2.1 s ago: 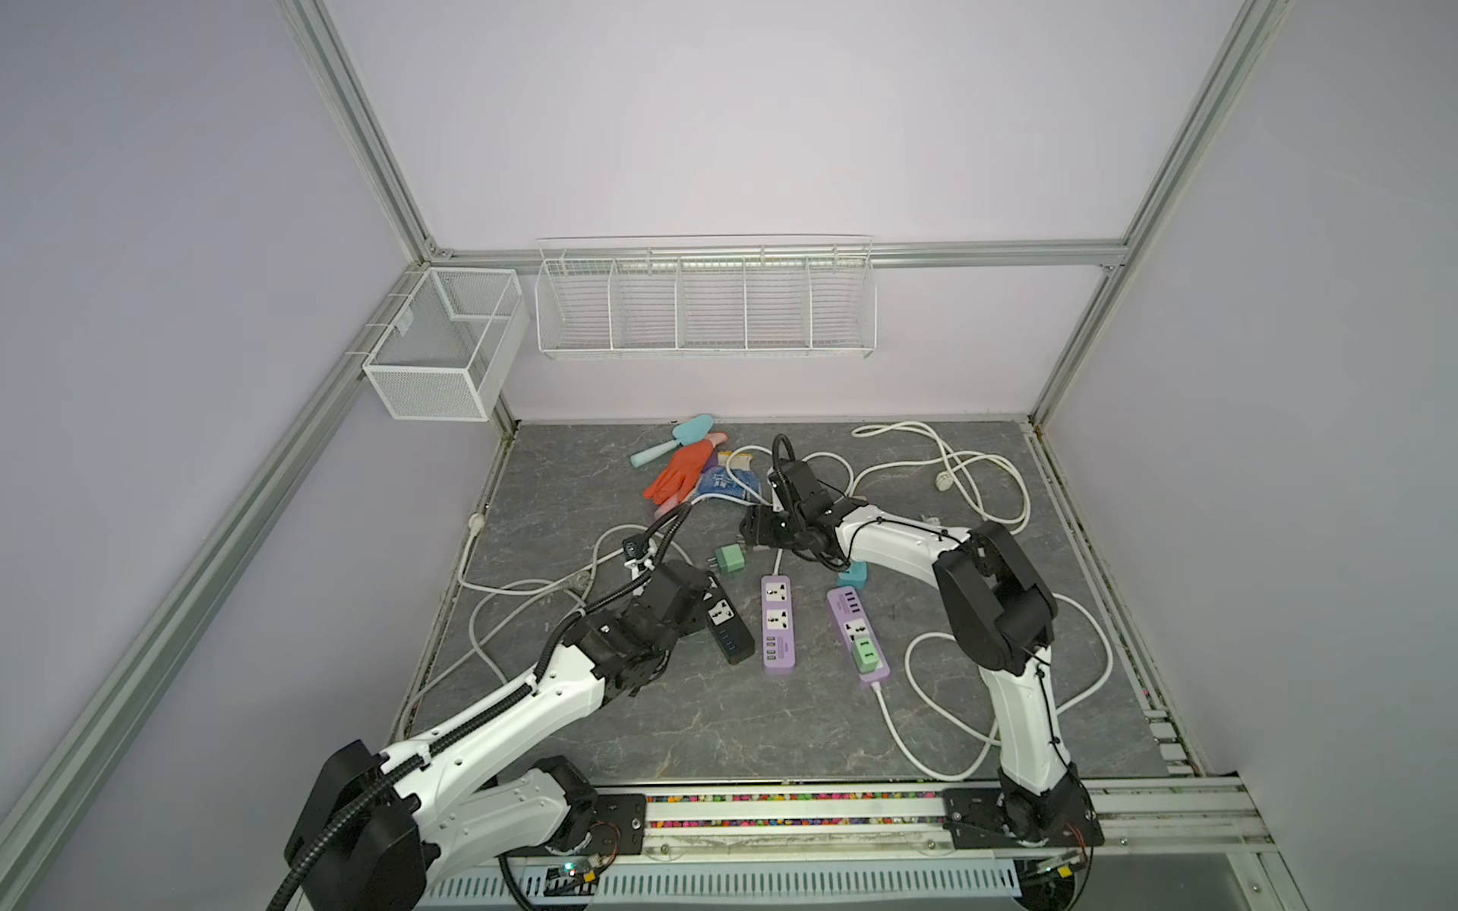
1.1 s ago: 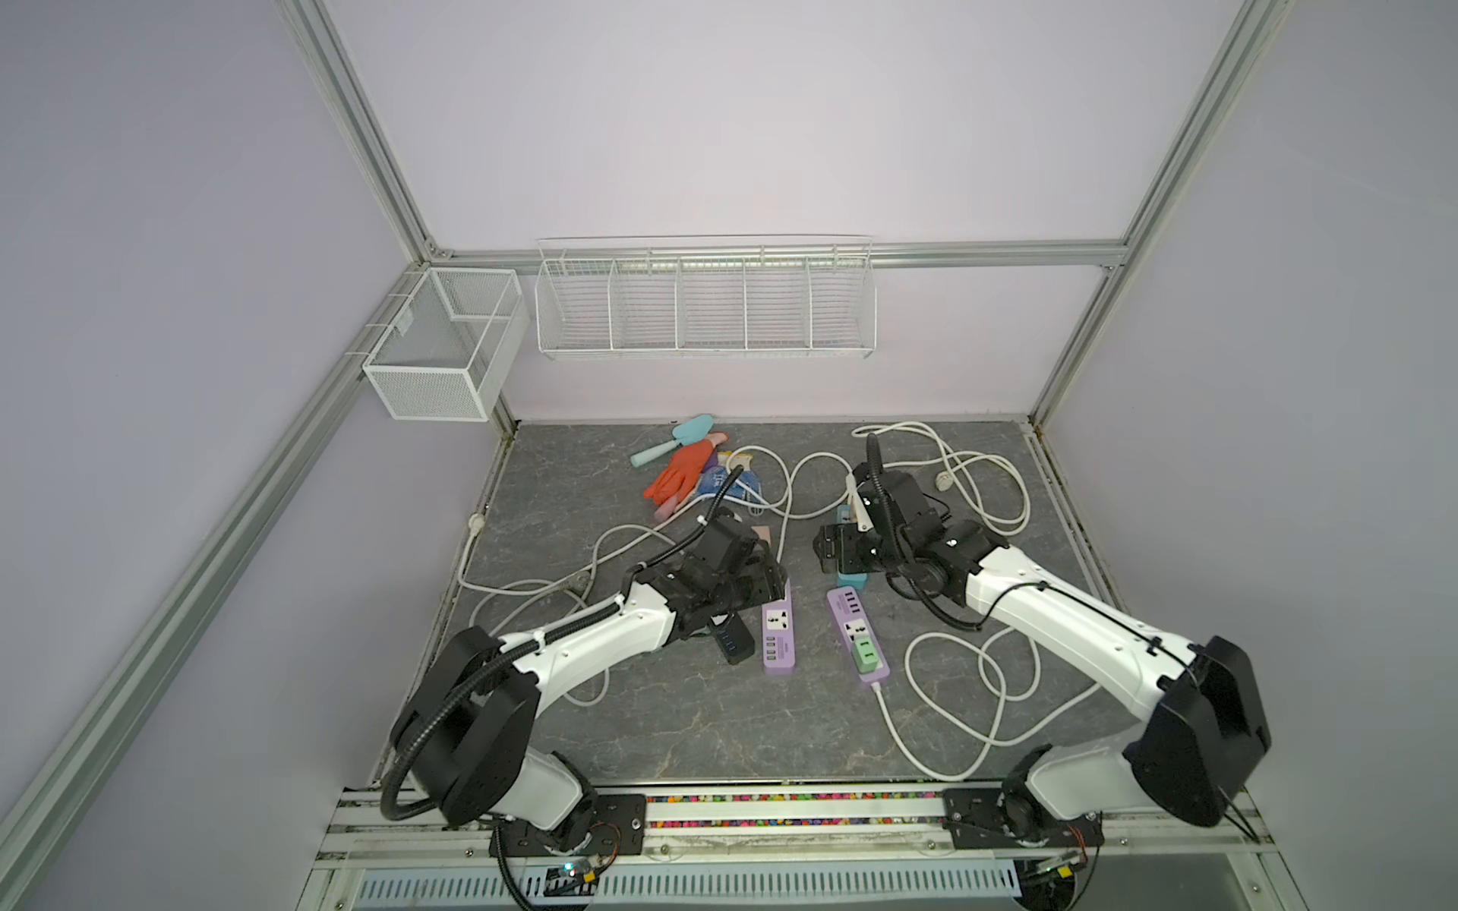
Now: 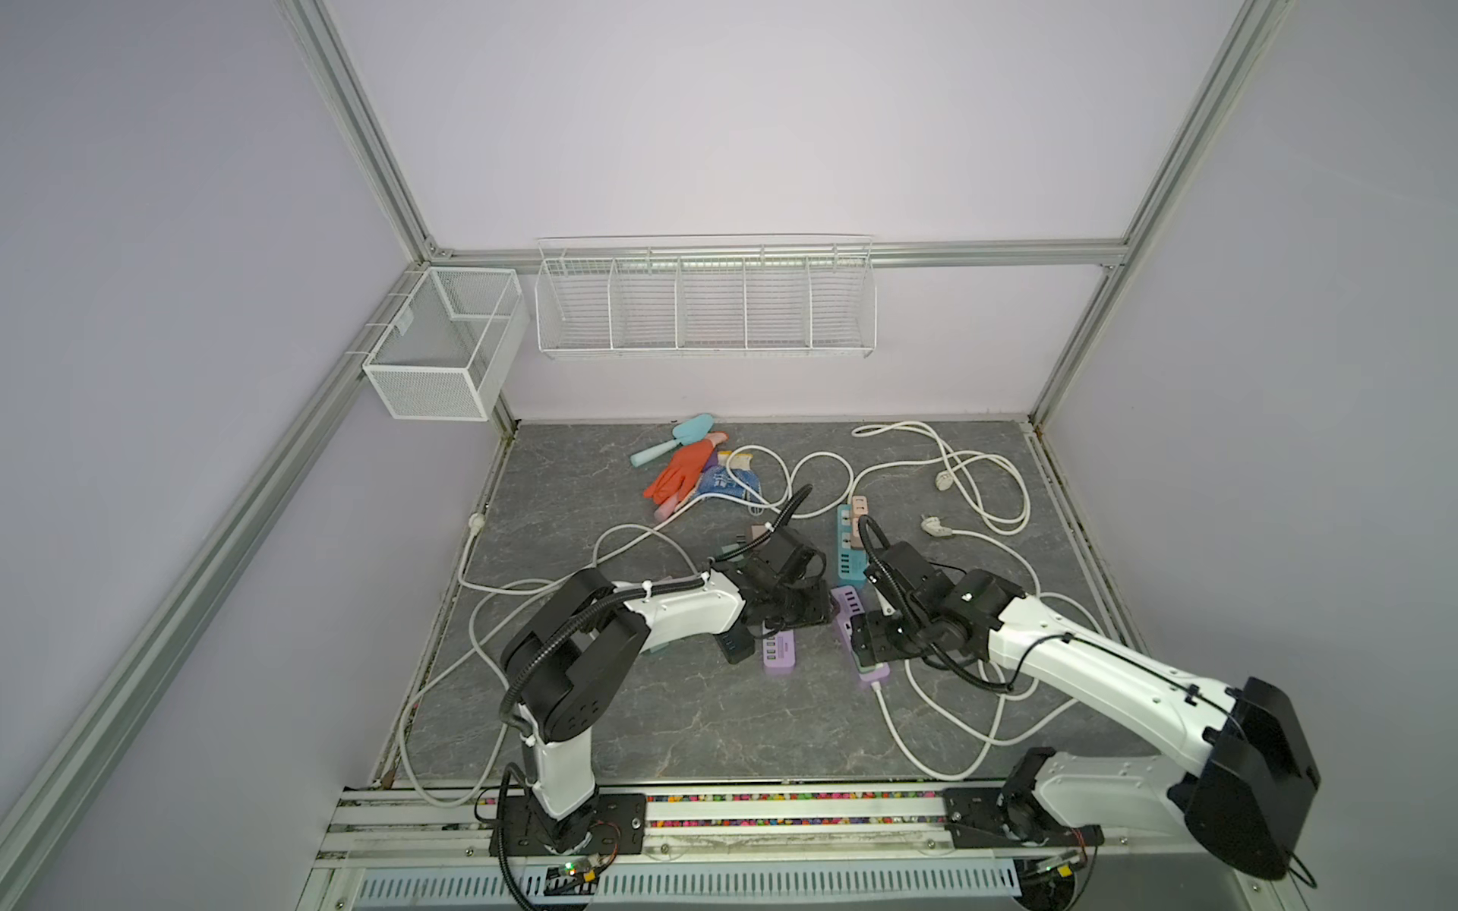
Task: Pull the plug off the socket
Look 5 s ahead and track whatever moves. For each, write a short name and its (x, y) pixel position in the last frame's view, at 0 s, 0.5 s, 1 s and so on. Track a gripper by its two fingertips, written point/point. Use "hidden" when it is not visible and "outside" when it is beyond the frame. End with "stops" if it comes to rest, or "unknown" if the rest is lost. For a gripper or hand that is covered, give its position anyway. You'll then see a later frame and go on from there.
left gripper: (834, 597)/(834, 619) (841, 601)/(838, 624) (843, 604)/(838, 626) (843, 604)/(838, 626) (842, 604)/(838, 626) (841, 604)/(836, 626) (840, 604)/(835, 626) (838, 604)/(834, 626) (840, 602)/(836, 625) (835, 592)/(833, 615) (806, 572)/(806, 595)
right gripper: (854, 629)/(863, 663) (852, 640)/(861, 672) (850, 645)/(859, 674) (847, 645)/(856, 674) (845, 647)/(854, 674) (845, 647)/(854, 672) (845, 648)/(854, 673) (845, 649)/(854, 674) (854, 642)/(863, 667) (868, 620)/(875, 643) (853, 601)/(859, 624)

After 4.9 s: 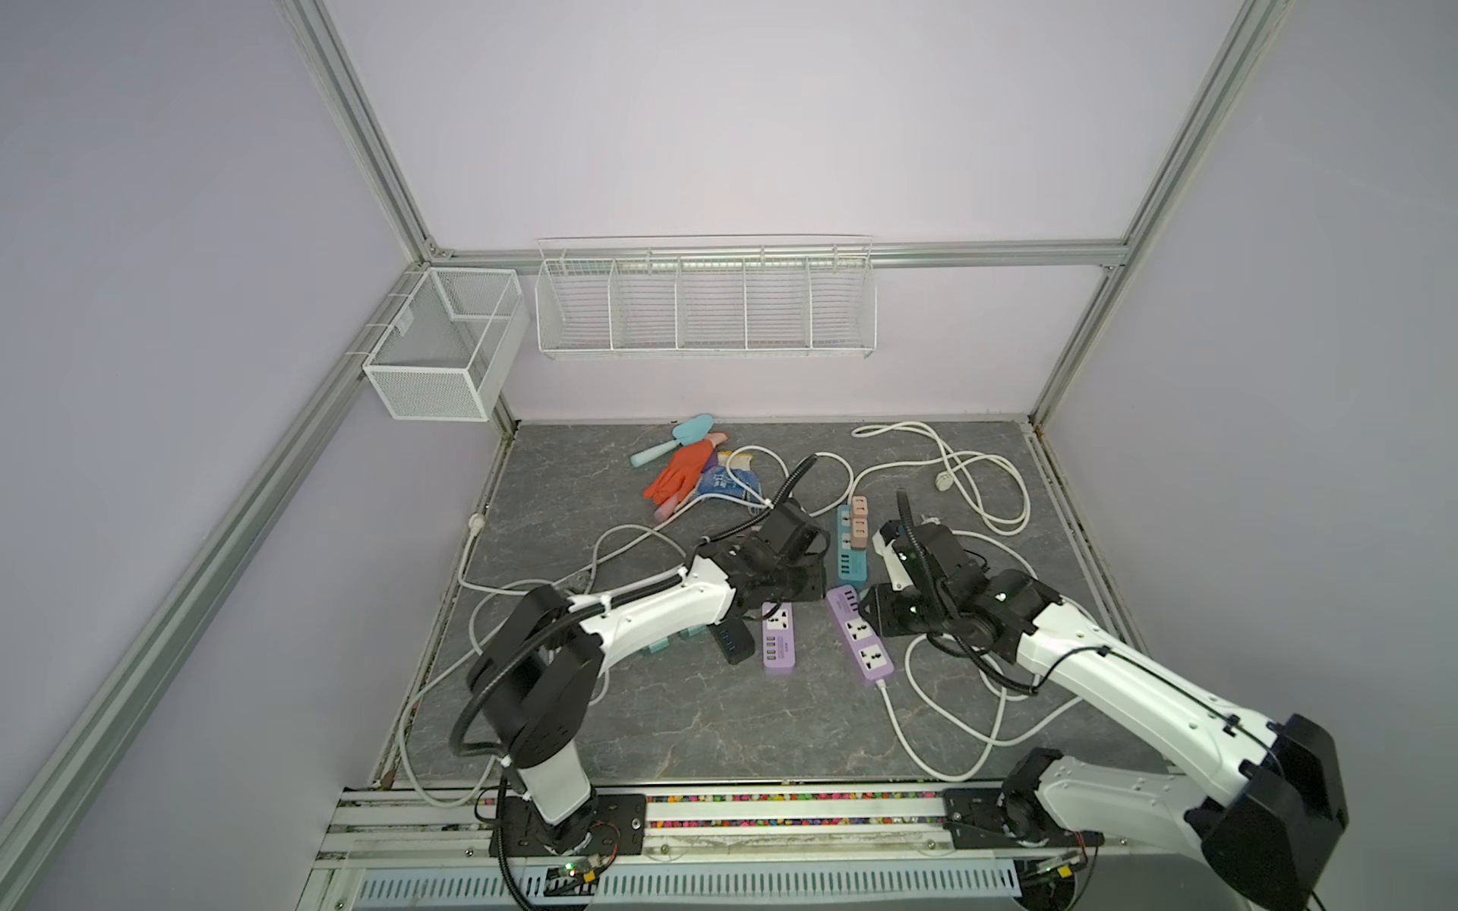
green plug: hidden (820, 598) (750, 568) hidden hidden hidden (704, 537) (704, 537) hidden hidden hidden
left gripper: (822, 574)/(822, 597) (750, 570)/(750, 592) (707, 583)/(709, 602) (682, 588)/(684, 606) (674, 588)/(677, 606) (671, 581)/(678, 602) (679, 561)/(688, 586) (713, 551)/(720, 576) (752, 553)/(757, 578) (781, 551)/(785, 578) (791, 547)/(793, 578)
right gripper: (861, 604)/(868, 626) (813, 588)/(820, 611) (745, 557)/(750, 580) (705, 534)/(710, 556) (690, 527)/(695, 547) (687, 519)/(691, 545) (709, 498)/(711, 526) (759, 499)/(762, 531) (799, 534)/(801, 566) (821, 551)/(824, 582) (827, 547)/(828, 576)

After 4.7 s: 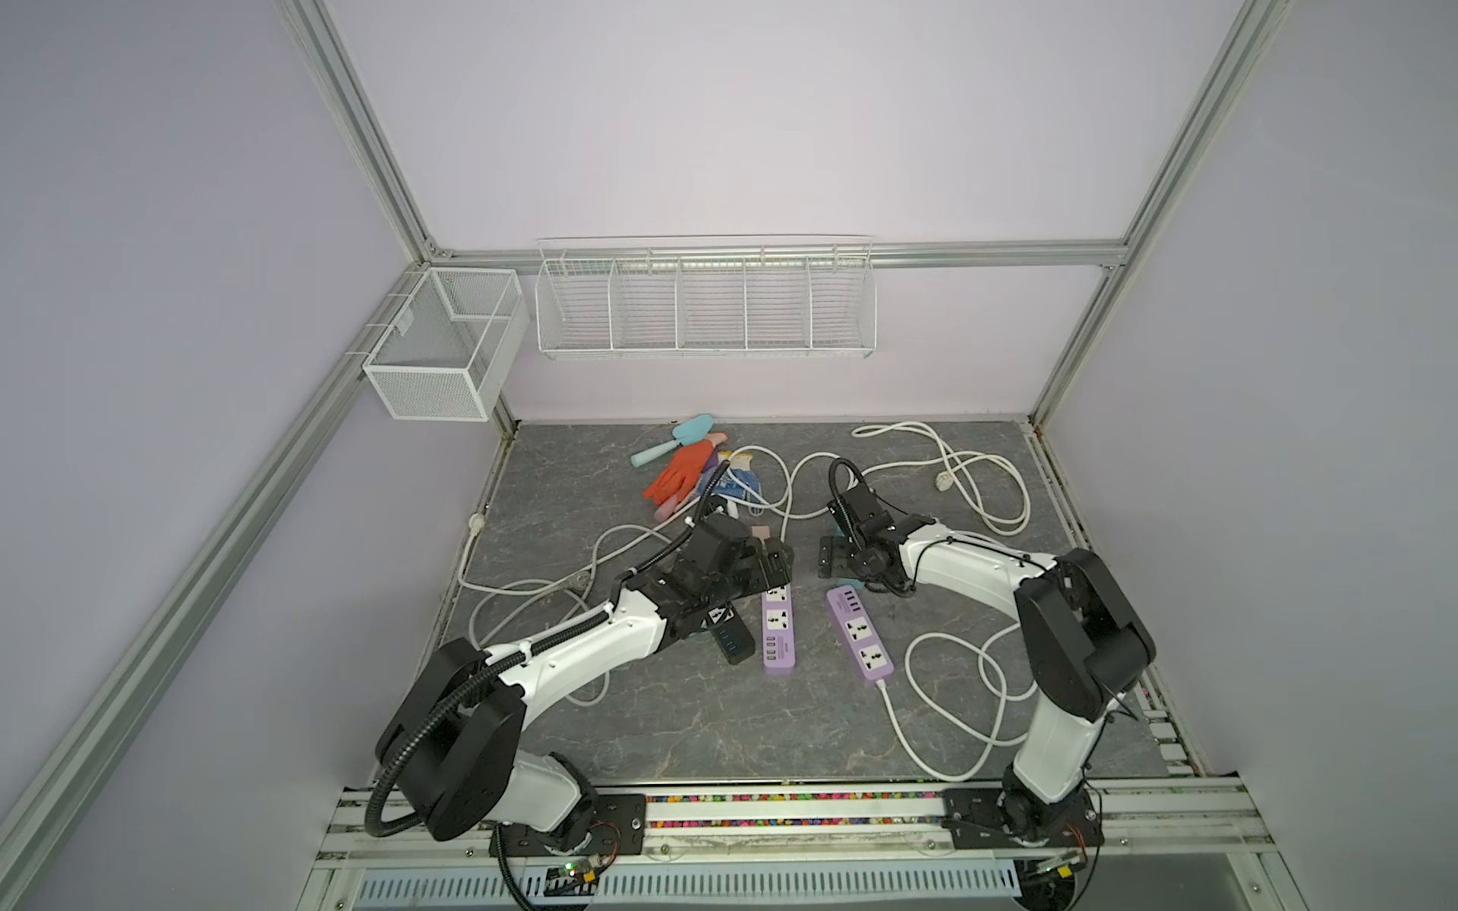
teal power strip: (852, 544) (853, 547) (855, 551) (862, 576) (868, 601) stops
left gripper: (788, 549)/(791, 578) (792, 546)/(794, 577) (796, 545)/(798, 577) (804, 552)/(805, 583) (813, 558)/(811, 590) (830, 557)/(827, 587) (848, 554)/(846, 579) (859, 567)/(855, 590) stops
right gripper: (820, 547)/(822, 576) (830, 548)/(831, 576) (839, 551)/(839, 578) (848, 577)/(850, 605) (857, 603)/(861, 633) (863, 596)/(867, 626) (868, 575)/(872, 607) stops

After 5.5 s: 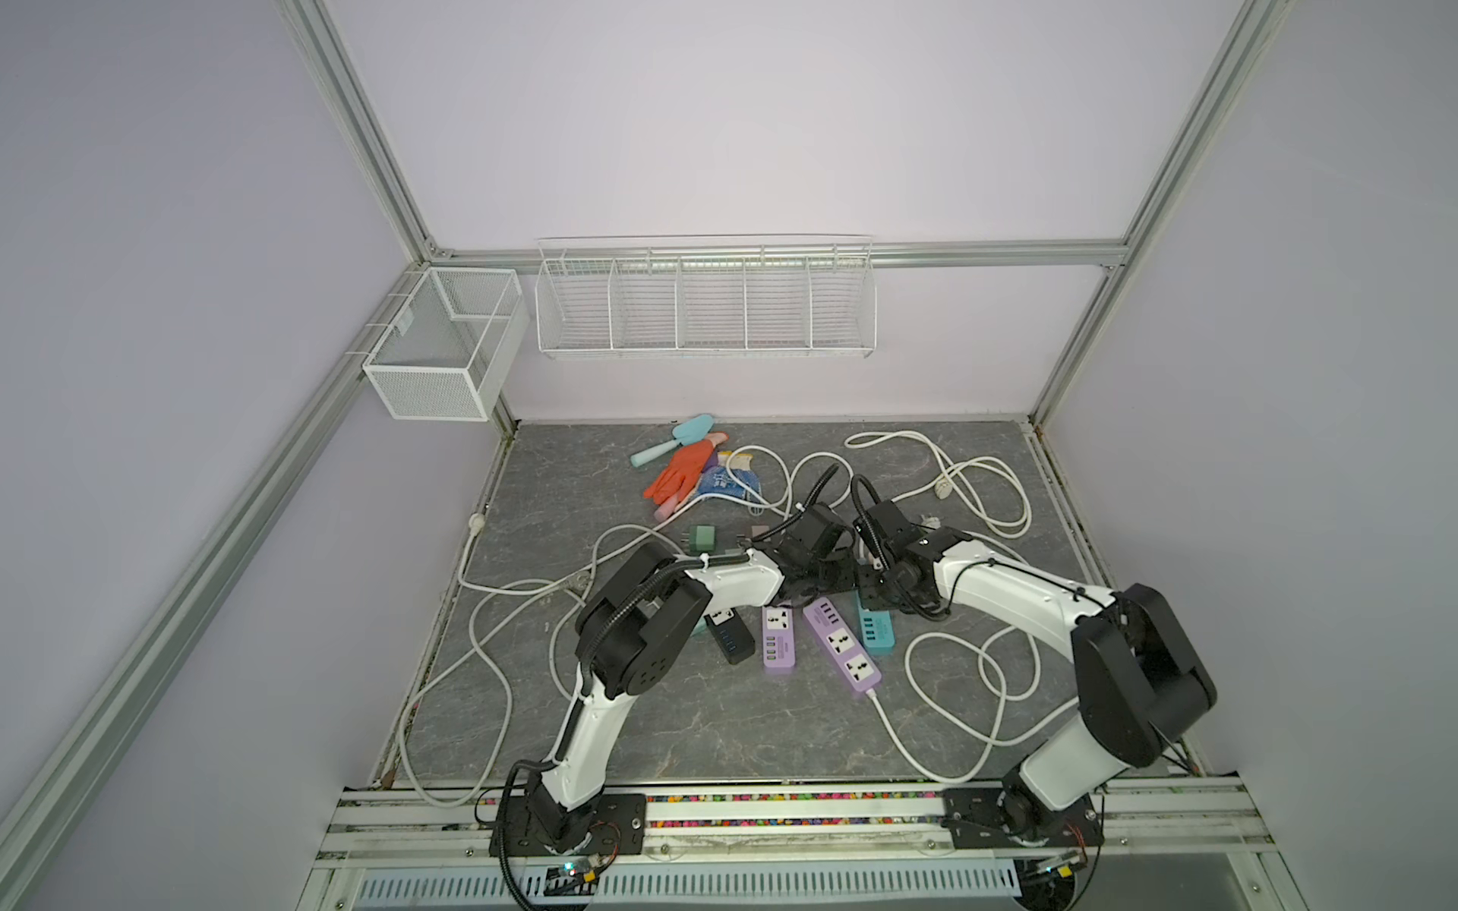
left gripper: (859, 567)/(857, 590) (860, 566)/(858, 589) (860, 559)/(857, 582) (844, 549)/(841, 572) (807, 560)/(804, 583) (781, 582)/(776, 604) (779, 585)/(774, 606) (781, 583)/(777, 605) (785, 580)/(781, 603) (806, 565)/(804, 590) (824, 563)/(822, 588)
right gripper: (861, 583)/(866, 606) (872, 576)/(876, 598) (885, 563)/(888, 585) (877, 548)/(881, 568) (836, 536)/(840, 557) (804, 527)/(808, 547) (793, 531)/(798, 549) (794, 529)/(798, 550) (797, 525)/(801, 550) (822, 510)/(825, 540) (839, 522)/(841, 553)

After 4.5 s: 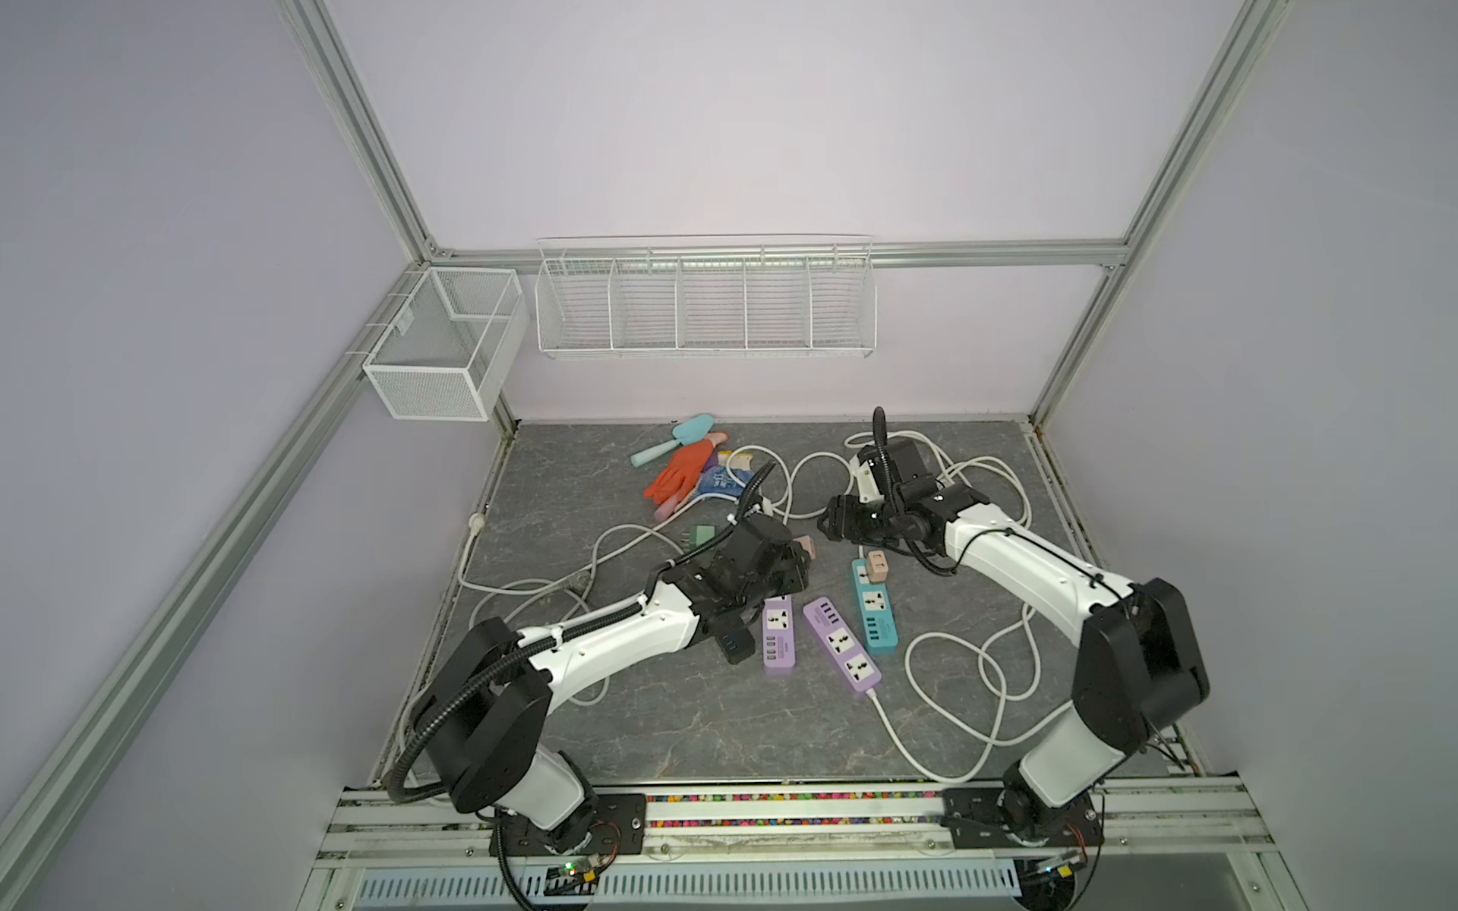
left gripper: (806, 565)/(804, 590) (824, 563)/(822, 588) (842, 562)/(840, 587) (857, 561)/(855, 586) (859, 564)/(857, 588) (861, 567)/(859, 590) stops
right gripper: (822, 510)/(825, 540) (839, 522)/(841, 553) (855, 535)/(857, 566) (868, 545)/(870, 577) (867, 549)/(869, 579) stops

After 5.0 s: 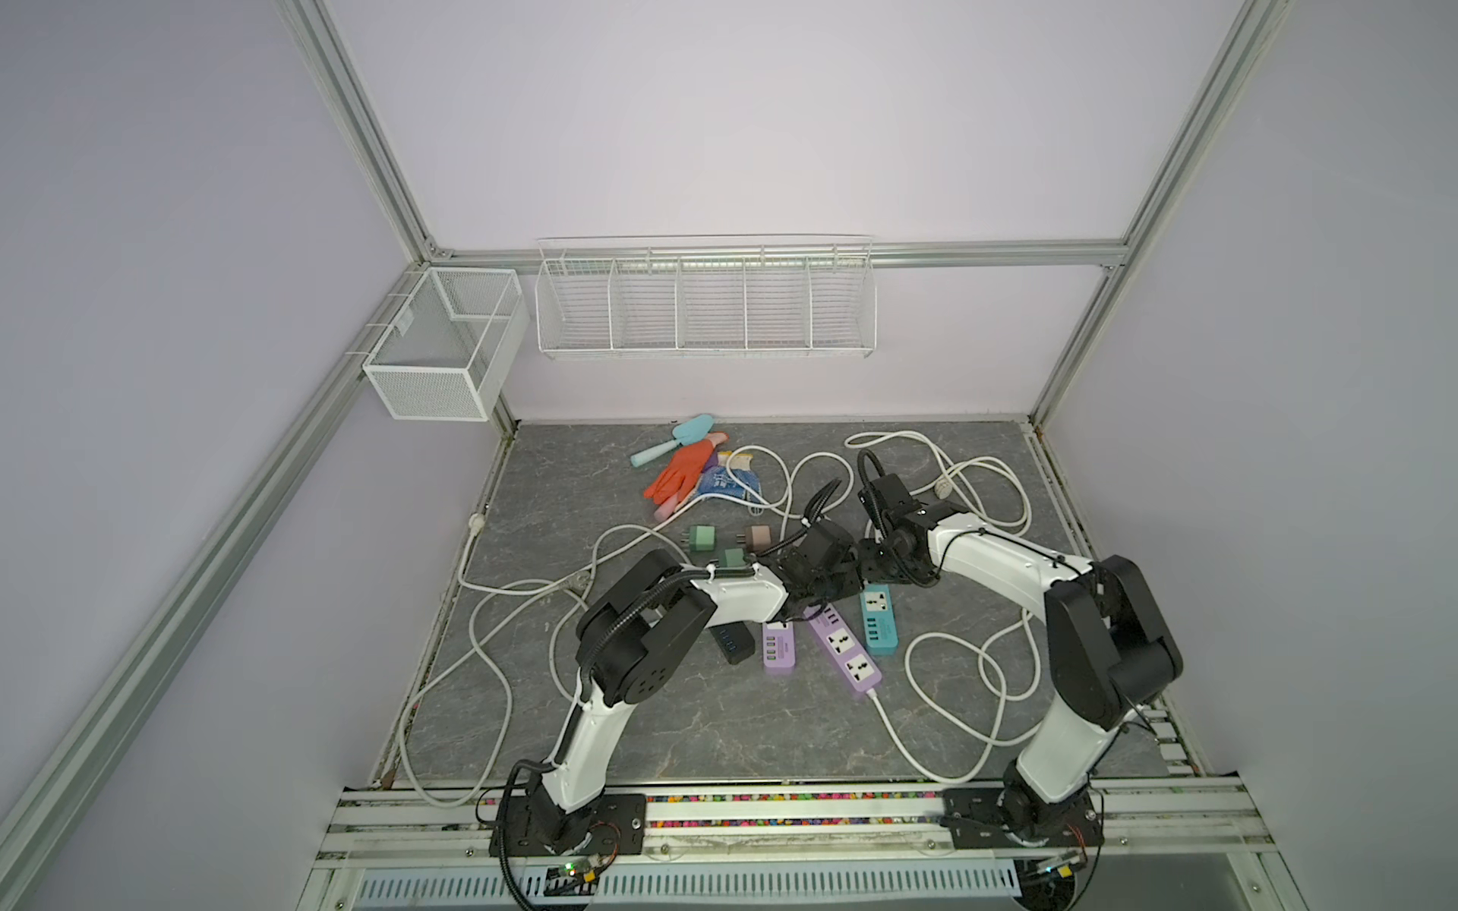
left gripper: (863, 576)/(859, 597) (864, 577)/(860, 598) (866, 578)/(861, 599) (865, 579)/(860, 600) (863, 581)/(859, 601) (863, 581)/(859, 601) (865, 581)/(860, 601) (866, 578)/(862, 600) (866, 574)/(863, 597) (829, 522)/(831, 547) (811, 512)/(814, 538)
right gripper: (861, 556)/(866, 581) (861, 556)/(866, 581) (861, 556)/(866, 581) (861, 556)/(866, 581) (861, 556)/(866, 581) (859, 554)/(863, 577) (858, 552)/(862, 575) (874, 543)/(877, 566) (902, 531)/(904, 553) (877, 540)/(882, 560) (846, 530)/(850, 549)

